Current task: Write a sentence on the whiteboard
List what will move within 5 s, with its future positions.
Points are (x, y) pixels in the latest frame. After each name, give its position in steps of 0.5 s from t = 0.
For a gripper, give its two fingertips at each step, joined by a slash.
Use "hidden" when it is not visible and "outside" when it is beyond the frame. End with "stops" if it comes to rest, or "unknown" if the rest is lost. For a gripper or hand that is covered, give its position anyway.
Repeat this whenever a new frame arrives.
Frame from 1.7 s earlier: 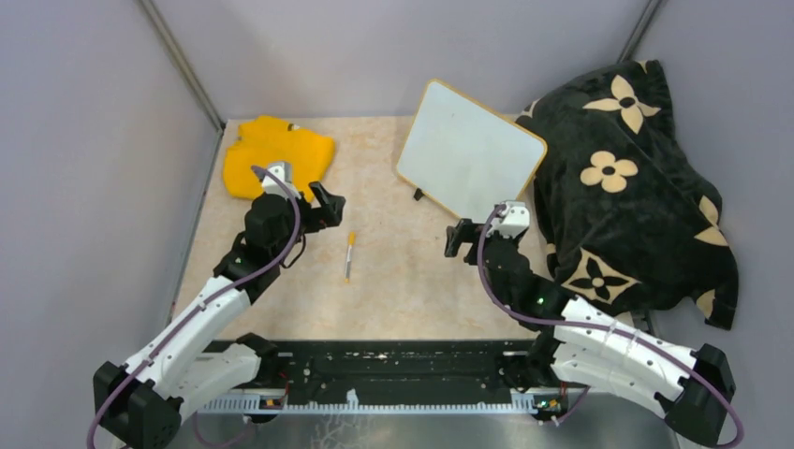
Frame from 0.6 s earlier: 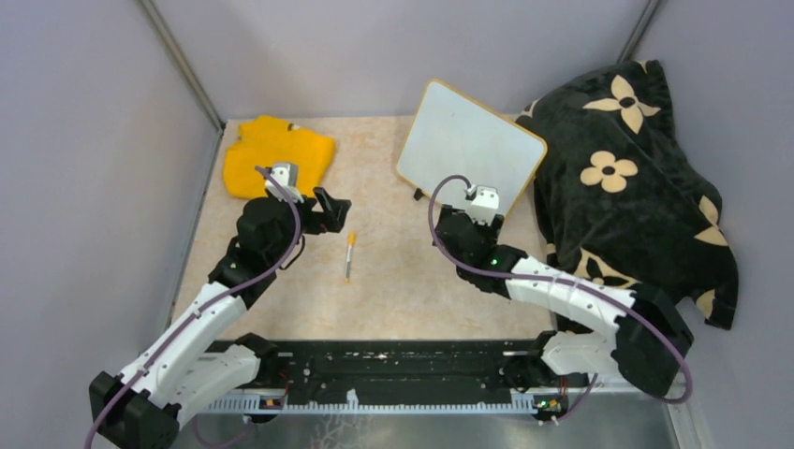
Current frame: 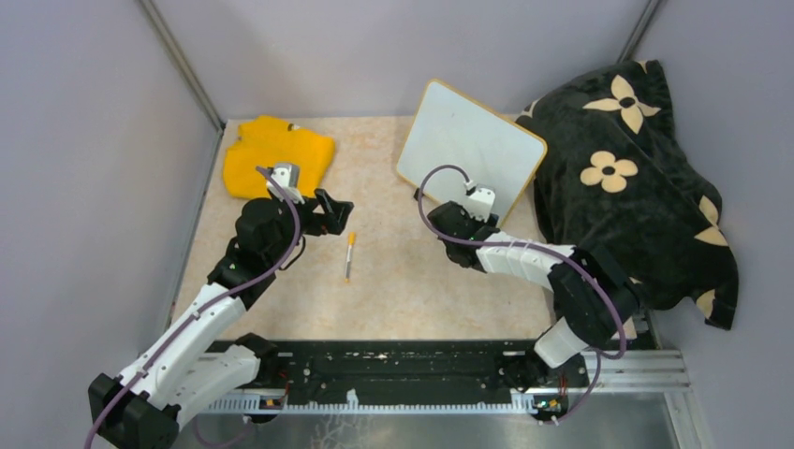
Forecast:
yellow-framed whiteboard: (471, 151) (472, 151) (472, 151) (473, 150) (461, 158) (435, 180) (414, 199) (412, 202) (410, 203) (414, 202) (418, 201)
robot's right gripper: (454, 227)/(479, 235) (453, 221)/(471, 227) (455, 224)/(469, 228) (462, 225)/(467, 227) (461, 228)/(466, 229) (448, 250)/(453, 249) (445, 264)/(450, 262) (442, 266)/(455, 263) (446, 262)/(458, 260) (452, 258)/(456, 258) (457, 258)/(461, 258)

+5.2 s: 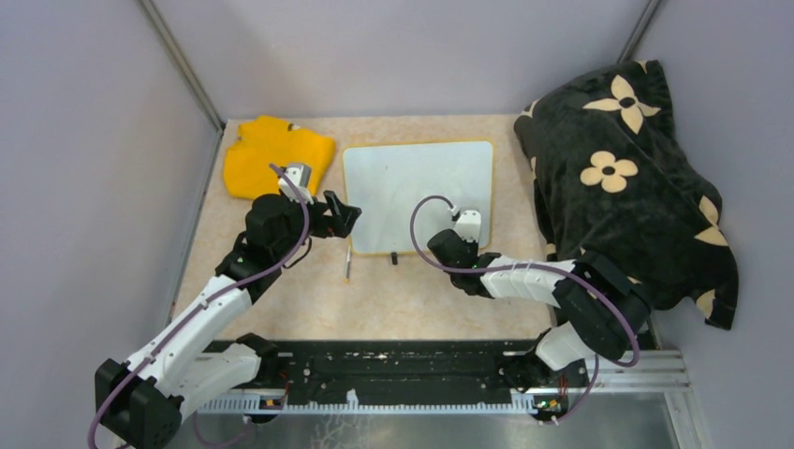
white marker pen: (349, 258) (349, 258) (349, 258) (349, 258) hidden hidden hidden (344, 280) (346, 285) stops
robot's left gripper: (330, 205)/(359, 209) (329, 205)/(359, 209) (315, 208)/(347, 207) (326, 257)/(356, 254) (334, 282)/(355, 281) (341, 275)/(355, 274) (342, 274)/(347, 274) (336, 291)/(338, 291) (329, 303)/(346, 303) (333, 277)/(362, 282) (338, 276)/(361, 280)
robot's right gripper: (456, 255)/(459, 255) (445, 254)/(467, 254) (436, 250)/(459, 247) (446, 248)/(469, 244) (453, 249)/(476, 245) (456, 248)/(479, 245) (457, 249)/(480, 246) stops

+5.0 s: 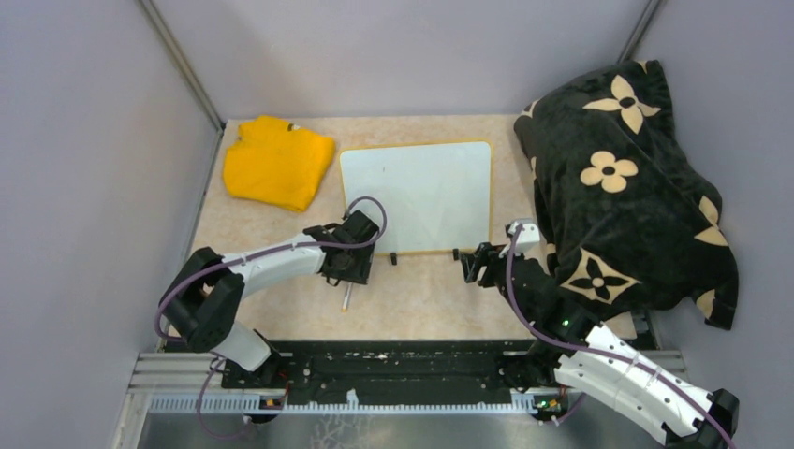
white marker pen: (350, 287) (350, 287) (350, 287) (350, 287) (350, 287) (350, 287) (350, 287) (348, 287) (345, 282) (368, 244) (385, 223)
orange marker cap: hidden hidden hidden hidden hidden hidden hidden hidden (350, 257) (373, 220) (383, 196)
robot's left gripper: (338, 275)/(361, 280) (342, 276)/(363, 279) (342, 276)/(364, 279) (343, 276)/(365, 279) (345, 275)/(361, 277) (345, 276)/(357, 278) (349, 276)/(356, 277) (349, 279)/(349, 279) (345, 275)/(345, 275) (371, 232)/(371, 232) (386, 209)/(386, 209)
robot's right gripper: (461, 253)/(483, 250) (456, 249)/(490, 250) (463, 242)/(495, 246) (462, 232)/(500, 236) (469, 235)/(509, 236) (469, 234)/(507, 236) (469, 235)/(507, 236) (463, 237)/(499, 236) (460, 240)/(495, 237) (441, 243)/(473, 236) (410, 245)/(434, 233)

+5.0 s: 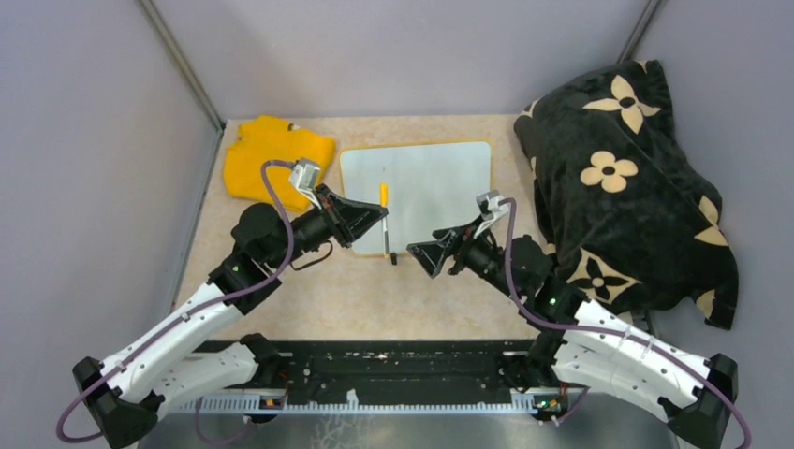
white marker pen: (386, 222) (385, 226) (386, 228) (388, 231) (393, 243) (394, 247) (394, 253) (393, 253) (396, 250) (403, 257) (424, 256)
orange marker cap: (383, 195) (381, 198) (382, 200) (385, 201) (387, 214) (387, 219) (387, 226) (385, 227) (385, 226) (371, 205) hidden
robot's left gripper: (386, 209)/(386, 209) (384, 213)/(384, 213) (385, 215)/(385, 215) (381, 209)/(388, 225) (393, 206)/(398, 223) (398, 214)/(400, 221) (399, 223)/(399, 223) (394, 221)/(394, 221) (391, 215)/(391, 215) (371, 186)/(371, 186) (340, 185)/(341, 185)
robot's right gripper: (408, 244)/(432, 232) (386, 237)/(400, 221) (378, 232)/(384, 224) (382, 233)/(382, 232) (389, 246)/(390, 245) (389, 250)/(390, 249) (386, 252)/(392, 238) (381, 245)/(382, 244) (386, 244)/(387, 243) (393, 254)/(393, 253) (417, 242)/(418, 241)

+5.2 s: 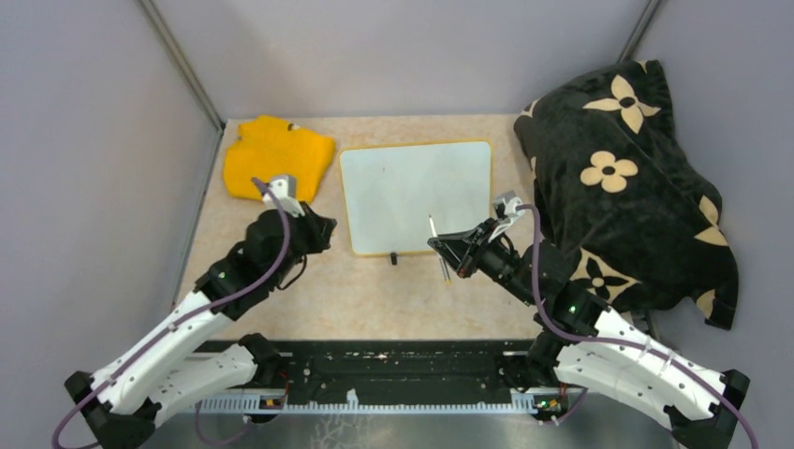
white marker pen: (439, 248) (444, 250) (448, 251) (449, 253) (449, 253) (449, 253) (429, 258) (407, 258) (395, 254) stops
robot's left gripper: (332, 222)/(332, 222) (317, 252)/(317, 252) (325, 260)/(325, 260) (325, 259)/(327, 258) (323, 259)/(330, 256) (313, 250)/(335, 240) (341, 211)/(356, 221) (367, 225)/(365, 246) (380, 228)/(377, 246) (384, 229)/(381, 241) (385, 234)/(384, 240)
robot's right gripper: (431, 237)/(433, 237) (439, 238)/(441, 237) (440, 240)/(442, 239) (440, 241)/(442, 241) (442, 242)/(443, 241) (441, 242)/(442, 241) (423, 249)/(424, 248) (397, 251)/(397, 250) (382, 246)/(383, 245) stops

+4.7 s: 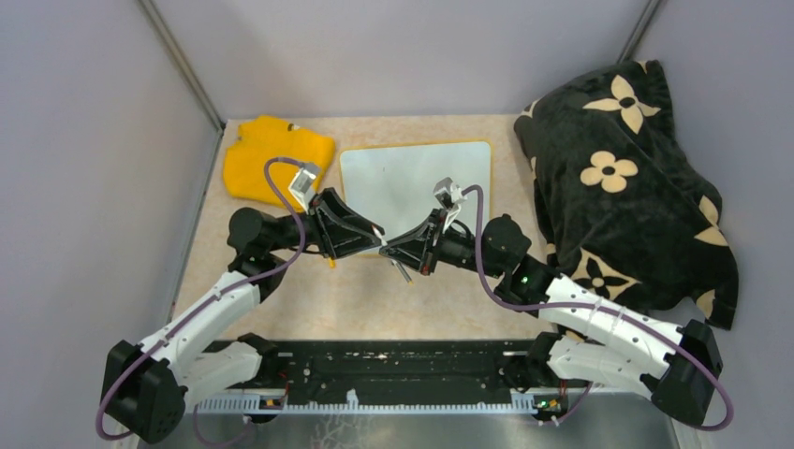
white marker pen: (392, 253) (391, 254) (392, 252) (380, 229) (367, 201) (359, 169) (351, 147) (341, 139) (333, 133) (338, 140) (350, 149)
robot's left gripper: (383, 230)/(381, 239) (385, 235)/(384, 238) (384, 233)/(384, 233) (369, 212)/(369, 212) (351, 186)/(351, 186) (335, 155)/(335, 155) (321, 134)/(321, 134) (311, 125)/(311, 125) (299, 123)/(299, 123) (307, 130)/(307, 130) (320, 137)/(320, 137)
robot's right gripper: (381, 247)/(381, 245) (380, 247)/(381, 245) (379, 249)/(383, 241) (391, 242)/(416, 225) (420, 209)/(456, 204) (431, 183)/(466, 183) (429, 161)/(460, 156) (401, 151)/(440, 154) (393, 183)/(416, 164) (367, 178)/(378, 155) (363, 158)/(371, 141)

